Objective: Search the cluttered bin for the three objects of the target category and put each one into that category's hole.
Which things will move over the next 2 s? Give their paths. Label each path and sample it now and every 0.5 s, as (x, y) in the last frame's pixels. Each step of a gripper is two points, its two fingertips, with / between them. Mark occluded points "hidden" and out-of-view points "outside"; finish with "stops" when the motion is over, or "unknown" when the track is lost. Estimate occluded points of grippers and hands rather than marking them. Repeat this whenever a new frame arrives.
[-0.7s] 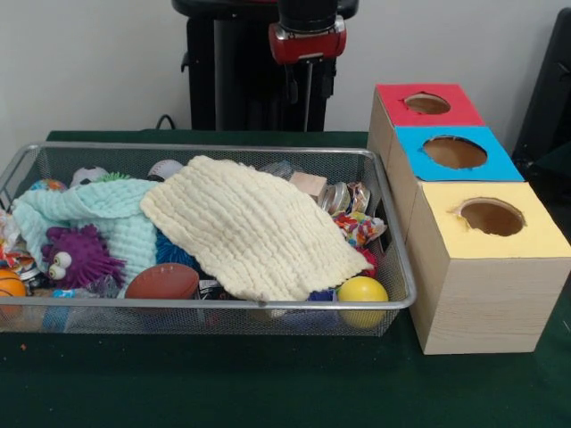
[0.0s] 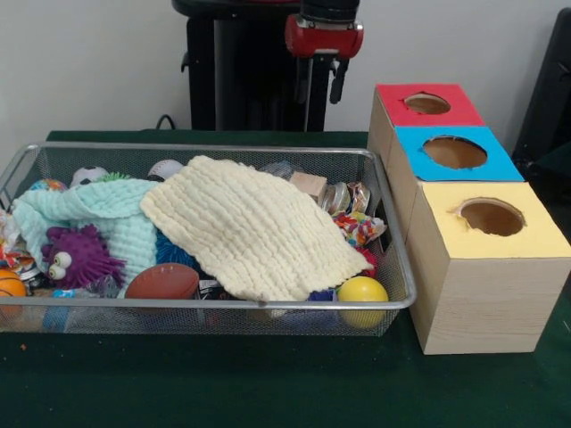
gripper: (329, 102)/(304, 102) (315, 104)/(288, 101) (307, 103)/(279, 100) (293, 101)/(263, 96) (287, 100)/(257, 95)

